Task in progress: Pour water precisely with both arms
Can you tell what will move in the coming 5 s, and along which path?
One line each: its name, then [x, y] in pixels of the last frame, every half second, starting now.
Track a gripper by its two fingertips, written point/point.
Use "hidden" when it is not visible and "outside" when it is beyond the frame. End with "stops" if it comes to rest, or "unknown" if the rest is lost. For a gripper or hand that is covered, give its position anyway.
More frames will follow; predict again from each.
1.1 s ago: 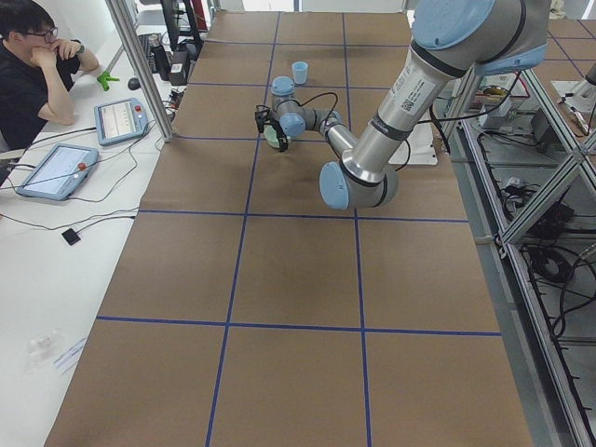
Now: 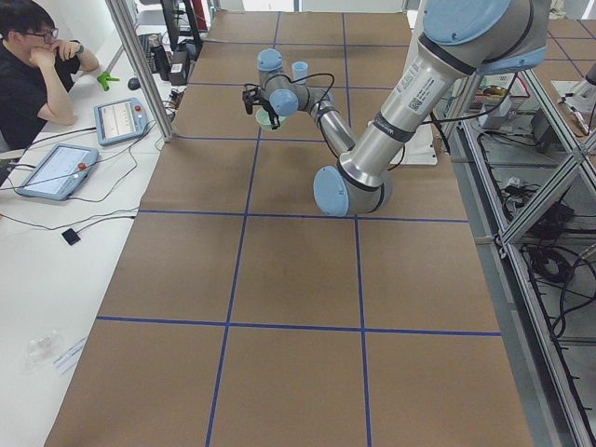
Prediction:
pale green bowl: [269, 117] [272, 144] [276, 173] [282, 207] [288, 241] [290, 252] stops
robot's left gripper: [275, 130]/[275, 129] [276, 157]/[276, 156] [276, 190]/[276, 189] [285, 226]/[285, 225] [289, 260]/[289, 259] [290, 269]/[290, 268] [286, 273]/[288, 260] [269, 275]/[275, 251] [231, 267]/[244, 242] [228, 300]/[241, 270] [232, 314]/[243, 282]
robot's right gripper: outside [297, 1]/outside [308, 3]/outside [307, 3]/outside stops

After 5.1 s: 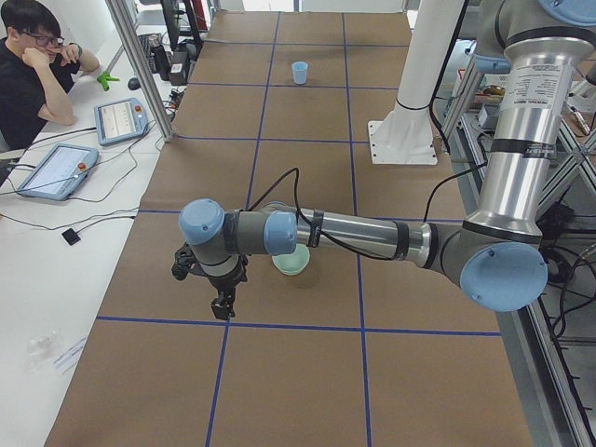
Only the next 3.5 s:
robot's left gripper: [231, 314]/[243, 282] [234, 323]/[247, 291] [234, 323]/[247, 291] [233, 324]/[246, 292] [233, 325]/[246, 293] [234, 326]/[247, 294] [242, 332]/[253, 299] [247, 335]/[258, 302]

